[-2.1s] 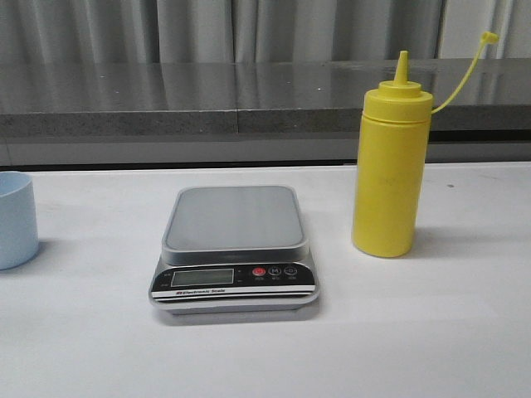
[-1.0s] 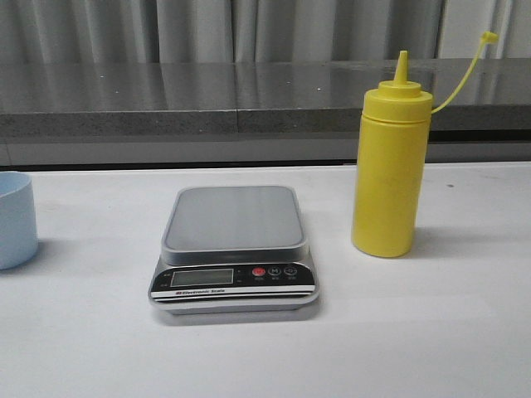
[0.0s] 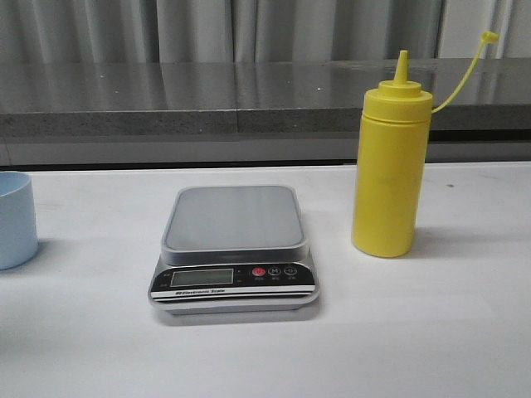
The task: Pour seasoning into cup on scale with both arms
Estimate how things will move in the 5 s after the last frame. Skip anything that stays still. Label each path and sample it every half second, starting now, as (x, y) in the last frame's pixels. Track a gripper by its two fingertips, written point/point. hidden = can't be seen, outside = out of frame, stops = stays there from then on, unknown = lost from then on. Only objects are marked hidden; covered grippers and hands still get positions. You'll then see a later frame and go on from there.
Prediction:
light blue cup: (5, 220) (5, 220) (5, 220) (5, 220) (9, 210) (42, 165) (147, 127) (195, 140) (229, 166) (238, 174) (238, 174)
robot's left gripper: outside outside outside outside outside outside (104, 93)/(106, 92) (189, 132)/(191, 131) (203, 151)/(205, 151) (188, 160)/(219, 158) (155, 101)/(203, 99)

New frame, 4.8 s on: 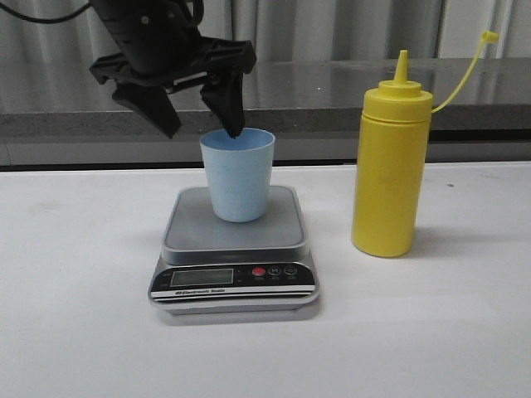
robot's left gripper: (174, 137)/(221, 134) (79, 33)/(129, 28) outside outside outside stops
robot's right gripper: outside outside outside outside outside outside outside outside outside (479, 155)/(491, 153) (418, 160)/(479, 151)

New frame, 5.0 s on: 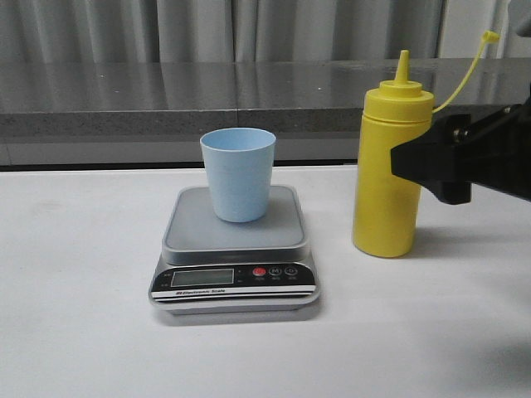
yellow squeeze bottle: (392, 164) (392, 164) (392, 164) (392, 164) (392, 164) (392, 164) (389, 147) (377, 126) (364, 117) (356, 108) (351, 106)
robot's right gripper: (418, 160)/(479, 151) (404, 172)/(464, 166) (385, 192)/(442, 185) (360, 184)/(413, 178) (353, 184)/(404, 179) (358, 183)/(407, 179) (361, 182)/(404, 178) (356, 150)/(395, 126) (354, 160)/(375, 122) (359, 141)/(366, 100) (362, 130)/(358, 88)

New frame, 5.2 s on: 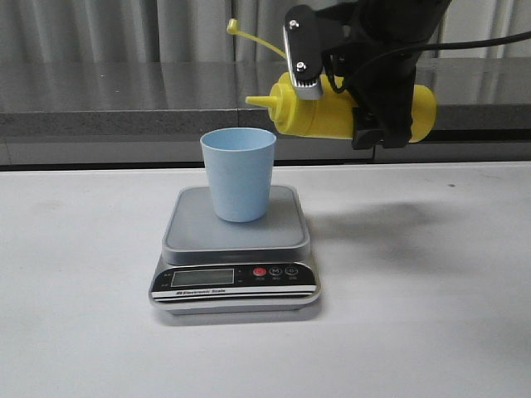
yellow squeeze bottle: (351, 109) (353, 102) (346, 99) (376, 48) (407, 17) (430, 69) (413, 118) (401, 152) (396, 166) stops
robot's right gripper: (367, 135)/(356, 95) (372, 124)/(356, 85) (365, 122)/(351, 82) (356, 78)/(364, 36) (387, 24)/outside (407, 88)/(449, 72) (381, 146)/(421, 136) (372, 184)/(409, 178) (366, 186)/(406, 178) (368, 199)/(413, 190) (423, 187)/(477, 181)

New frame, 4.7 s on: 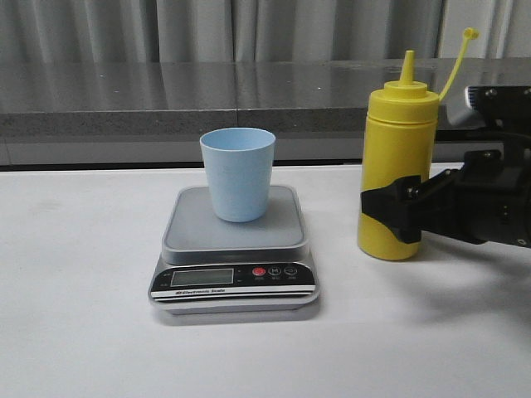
robot's right gripper: (382, 205)/(430, 197) (461, 162)/(521, 158) outside outside outside stops

